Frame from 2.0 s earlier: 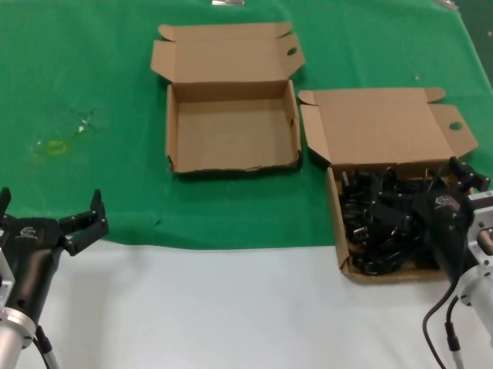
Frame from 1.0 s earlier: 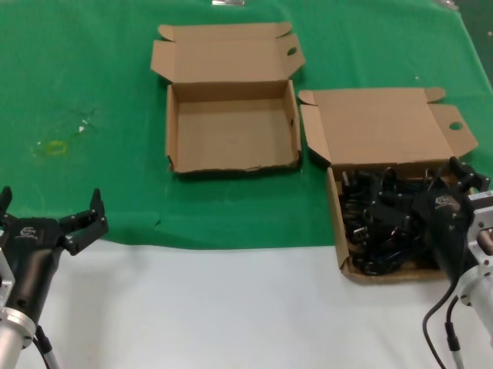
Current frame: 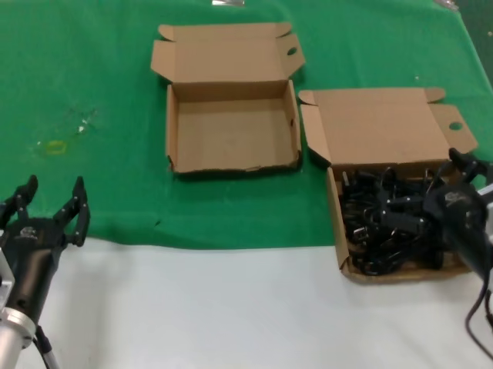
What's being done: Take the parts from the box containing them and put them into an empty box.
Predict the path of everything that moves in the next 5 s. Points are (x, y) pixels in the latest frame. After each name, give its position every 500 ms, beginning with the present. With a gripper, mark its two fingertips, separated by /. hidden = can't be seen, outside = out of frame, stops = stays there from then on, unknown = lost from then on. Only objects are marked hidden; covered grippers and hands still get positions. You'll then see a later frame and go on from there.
bundled black power cable: (405, 208) (405, 208) (405, 208) (405, 208) (405, 208) (405, 208) (405, 208) (404, 206) (395, 189) (363, 164) (305, 139)
robot's left gripper: (27, 187)/(76, 185) (41, 184)/(64, 183) (50, 182)/(56, 182) stops
robot's right gripper: (379, 185)/(451, 152) (372, 196)/(420, 133) (405, 237)/(410, 159) (423, 239)/(402, 165) (422, 231)/(397, 161) (412, 226)/(389, 166) (406, 223)/(391, 183) (410, 217)/(403, 198) (411, 198)/(408, 186) (363, 172)/(361, 160) (295, 143)/(293, 132)

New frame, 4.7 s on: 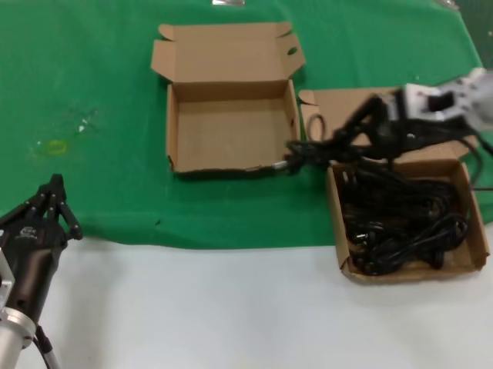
bundled black power cable: (337, 149) (276, 130) (257, 123) (247, 119) (240, 117) (240, 124) (240, 130) (240, 135) stops
robot's left gripper: (50, 182)/(56, 182) (50, 182)/(56, 182) (50, 182)/(56, 182) (50, 182)/(56, 182) (50, 182)/(56, 182) (50, 182)/(56, 182) (48, 183)/(58, 182) (38, 184)/(67, 183) (22, 188)/(80, 187) (7, 194)/(90, 192) (4, 196)/(93, 193)
robot's right gripper: (332, 157)/(330, 145) (271, 133)/(269, 122) (241, 122)/(240, 111) (234, 119)/(233, 108) (230, 121)/(230, 110) (227, 131)/(227, 105) (228, 143)/(228, 97) (201, 186)/(212, 123) (187, 205)/(220, 144) (212, 200)/(262, 152) (275, 189)/(337, 158)

